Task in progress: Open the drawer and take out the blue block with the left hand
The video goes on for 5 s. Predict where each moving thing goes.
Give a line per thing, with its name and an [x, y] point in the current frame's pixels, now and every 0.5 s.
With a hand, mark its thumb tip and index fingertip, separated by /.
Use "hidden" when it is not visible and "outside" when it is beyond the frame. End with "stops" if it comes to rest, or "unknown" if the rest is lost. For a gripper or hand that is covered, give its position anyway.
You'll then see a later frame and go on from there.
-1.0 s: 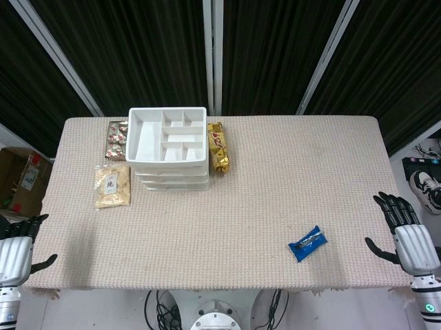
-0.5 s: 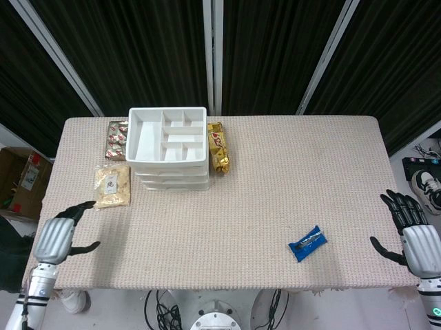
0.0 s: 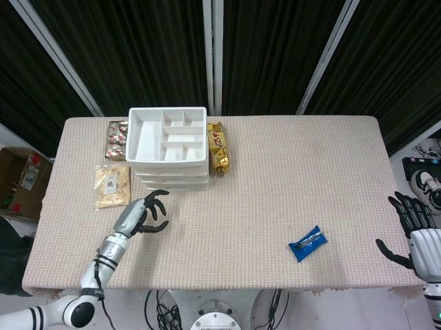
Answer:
clear plastic drawer: [173, 164] [173, 164] [173, 164] [173, 164] [173, 166] [175, 172] [175, 175] [175, 175] [175, 177] [176, 187] [176, 198]
blue block: hidden hidden hidden hidden hidden [185, 179] [185, 182] [185, 182] [186, 184] [187, 195] [187, 207]
left robot hand: [168, 221]/[170, 192] [183, 208]/[182, 186] [182, 199]/[177, 180] [185, 196]/[182, 179] [183, 196]/[184, 181] [182, 208]/[184, 191] [176, 219]/[176, 197] [161, 211]/[167, 191] [164, 207]/[171, 188] [166, 218]/[174, 203] [164, 230]/[174, 215]
right robot hand: [376, 239]/[388, 197] [375, 240]/[386, 197] [377, 242]/[389, 199] [380, 243]/[393, 200] [381, 244]/[393, 202] [379, 246]/[391, 204] [380, 246]/[393, 204] [383, 245]/[395, 202] [384, 245]/[396, 203] [382, 245]/[392, 202] [380, 246]/[391, 203]

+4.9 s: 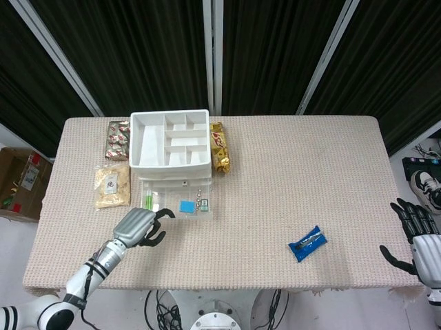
blue block: [187, 207] [187, 207] [187, 207] [187, 207] [187, 207] [189, 205] [189, 204] [188, 204] [192, 212] [205, 247] [204, 245]
left robot hand: [165, 232]/[174, 217] [162, 224]/[174, 206] [162, 217]/[175, 196] [168, 213]/[181, 192] [177, 213]/[189, 194] [182, 212]/[195, 195] [184, 212]/[196, 196] [183, 212]/[194, 196] [186, 220]/[200, 204] [199, 252]/[218, 240] [184, 238]/[209, 209]
right robot hand: [380, 245]/[391, 203] [381, 246]/[392, 203] [382, 247]/[393, 204] [383, 246]/[393, 204] [384, 247]/[395, 204] [386, 246]/[397, 204] [387, 246]/[399, 204] [389, 247]/[401, 204] [387, 248]/[400, 206] [389, 251]/[402, 209] [389, 251]/[402, 208]

